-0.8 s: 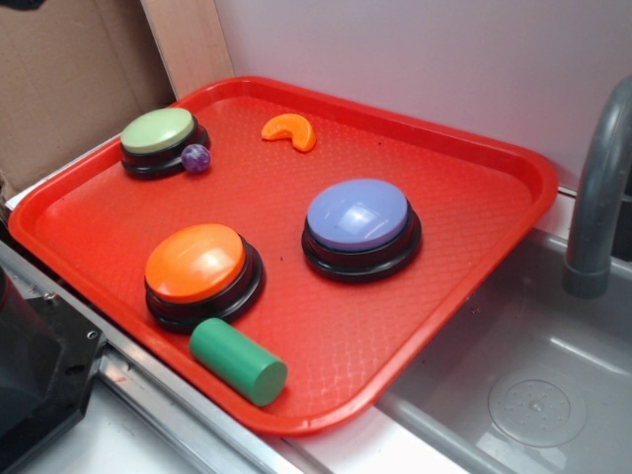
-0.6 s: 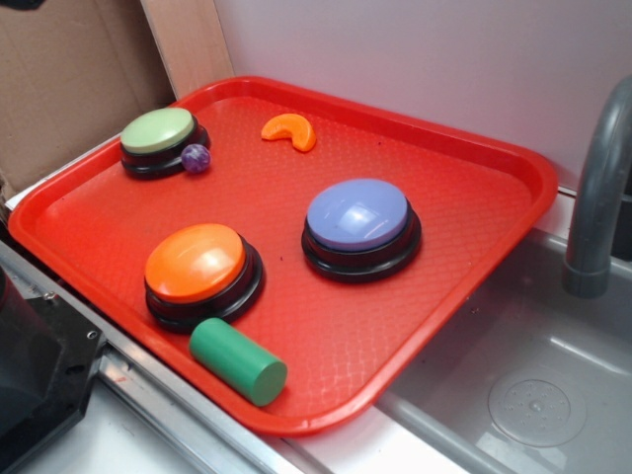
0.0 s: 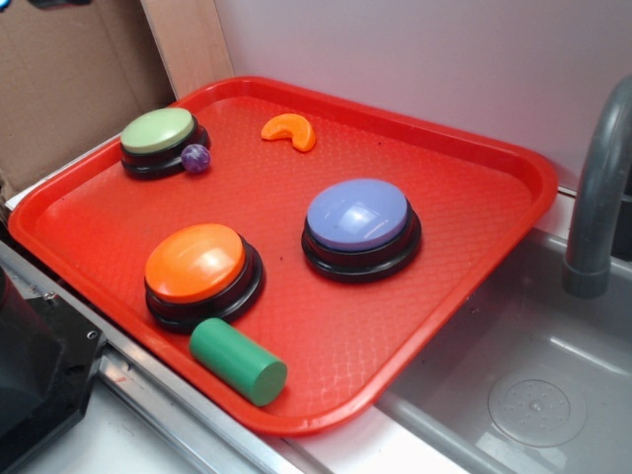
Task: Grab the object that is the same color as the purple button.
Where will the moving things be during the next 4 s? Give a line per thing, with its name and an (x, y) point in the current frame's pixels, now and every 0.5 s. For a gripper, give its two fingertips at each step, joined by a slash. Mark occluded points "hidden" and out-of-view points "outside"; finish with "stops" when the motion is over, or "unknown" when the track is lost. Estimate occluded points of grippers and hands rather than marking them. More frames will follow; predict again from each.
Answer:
purple marble: (196, 158) (196, 158) (196, 158) (196, 158) (196, 158) (196, 158) (196, 159) (184, 107) (192, 45)
robot's right gripper: (12, 16)/(81, 9) (85, 64)/(167, 39) (135, 110)/(208, 90) (171, 152)/(236, 131) (170, 170)/(231, 148) (176, 175)/(223, 157) (180, 175)/(217, 160) (174, 125)/(217, 116) (180, 65)/(227, 62)

